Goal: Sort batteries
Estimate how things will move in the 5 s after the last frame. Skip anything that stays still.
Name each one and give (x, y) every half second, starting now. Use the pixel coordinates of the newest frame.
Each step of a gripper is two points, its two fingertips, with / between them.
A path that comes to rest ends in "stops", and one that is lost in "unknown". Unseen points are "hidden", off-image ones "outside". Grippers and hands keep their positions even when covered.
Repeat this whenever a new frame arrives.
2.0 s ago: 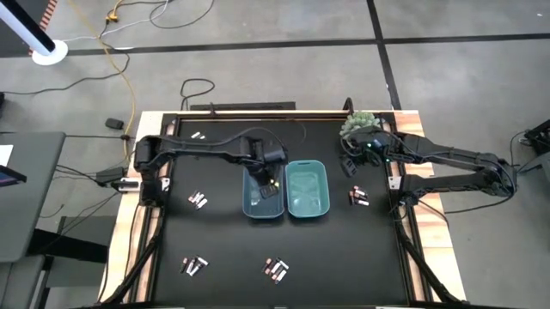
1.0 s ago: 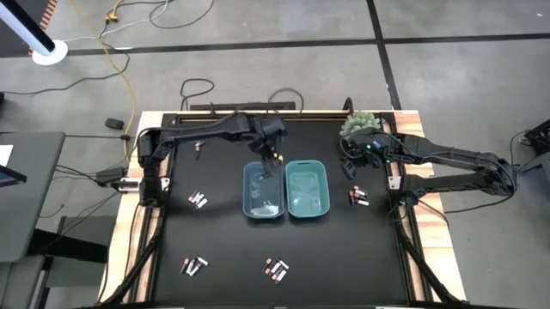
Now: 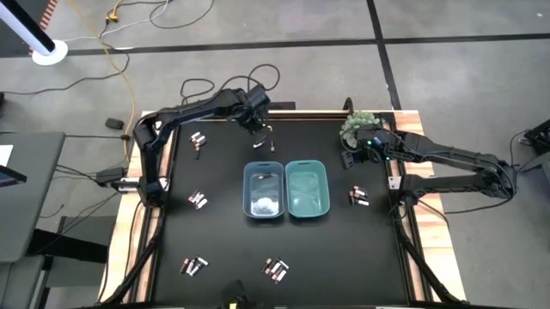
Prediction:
silver and black battery: (259, 144) hidden hidden hidden hidden (277, 145) (290, 161) (301, 175) (302, 178) (302, 181) (303, 176)
left gripper: (257, 138)/(272, 130) (260, 145)/(275, 139) (263, 150)/(278, 144) (265, 150)/(279, 145) (268, 148)/(283, 142) (277, 145)/(292, 139) (289, 160)/(301, 155) (298, 172)/(310, 167) (299, 174)/(310, 167) (299, 175)/(311, 167) (288, 144)/(299, 135)

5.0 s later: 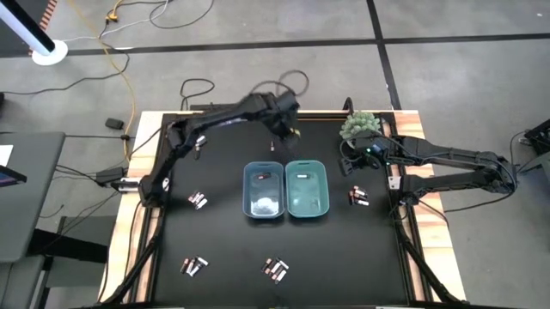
left gripper: (288, 144)/(299, 135) (273, 140)/(284, 130) (273, 144)/(284, 135) (273, 146)/(282, 138) (272, 146)/(281, 138) (268, 143)/(277, 135) (269, 163)/(277, 156) (270, 189)/(278, 183) (270, 200)/(277, 194) (268, 199)/(276, 193) (267, 186)/(277, 180)

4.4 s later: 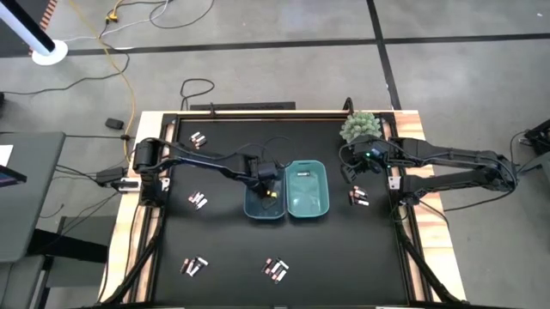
blue plastic bin: (265, 191) (265, 191) (265, 191) (265, 191) (265, 191) (265, 191) (263, 198) (261, 208) (259, 218) stops
black and copper battery: hidden hidden hidden (266, 176) (266, 176) (266, 176) (265, 183) (265, 192) (264, 201) stops
black and copper battery: hidden hidden hidden (260, 181) (260, 181) (260, 181) (259, 188) (258, 197) (257, 206) stops
left gripper: (268, 202)/(276, 196) (267, 189)/(277, 182) (266, 176)/(278, 169) (264, 164)/(278, 156) (260, 156)/(276, 146) (255, 148)/(274, 136) (257, 159)/(276, 149) (261, 176)/(277, 169) (265, 193)/(279, 188) (265, 179)/(278, 173) (260, 180)/(275, 178)

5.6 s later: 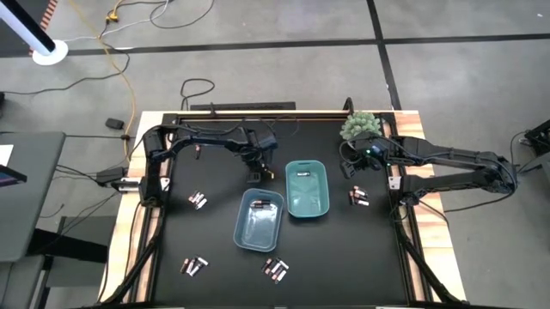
blue plastic bin: (259, 220) (259, 220) (259, 220) (259, 220) (259, 220) (259, 220) (259, 220) (259, 220) (259, 220) (259, 212) (260, 200)
black and copper battery: (264, 203) (264, 203) (264, 203) (264, 203) (264, 203) (264, 203) (264, 203) (264, 203) (264, 203) (263, 197) (263, 189)
left gripper: (257, 179)/(273, 176) (259, 174)/(274, 171) (274, 167)/(288, 162) (290, 187)/(302, 183) (305, 198)/(316, 193) (303, 199)/(315, 196) (303, 196)/(315, 190) (284, 189)/(297, 183) (273, 198)/(287, 193) (268, 199)/(283, 196) (264, 188)/(282, 187)

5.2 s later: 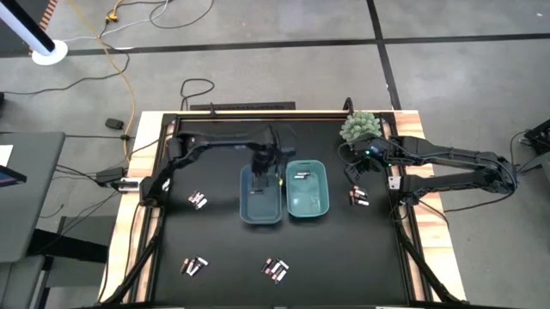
black and copper battery: (262, 185) (266, 204) (266, 214) (265, 206) (267, 194) (268, 185) stops
black and copper battery: (256, 192) (259, 208) (256, 217) (255, 214) stops
left gripper: (262, 183)/(281, 183) (262, 176)/(282, 174) (260, 179)/(280, 177) (259, 178)/(279, 176) (260, 175)/(281, 173) (260, 176)/(281, 173) (260, 175)/(281, 173) (260, 175)/(280, 173) (261, 171)/(281, 169) (264, 166)/(281, 163) (259, 156)/(272, 150)

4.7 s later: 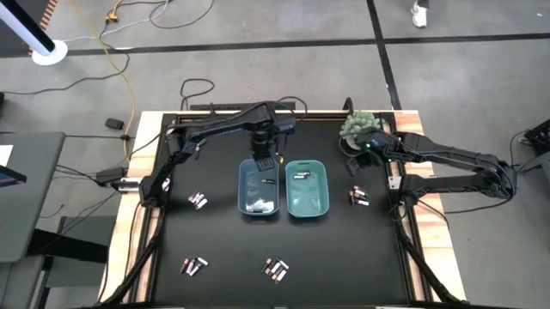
left gripper: (266, 165)/(282, 161) (256, 152)/(268, 145) (257, 151)/(270, 143) (228, 136)/(237, 125) (210, 126)/(218, 113) (206, 127)/(219, 113) (202, 132)/(221, 118) (202, 134)/(223, 120) stops
right gripper: (352, 172)/(357, 169) (354, 178)/(360, 176) (354, 183)/(360, 180) (351, 180)/(357, 178) stops

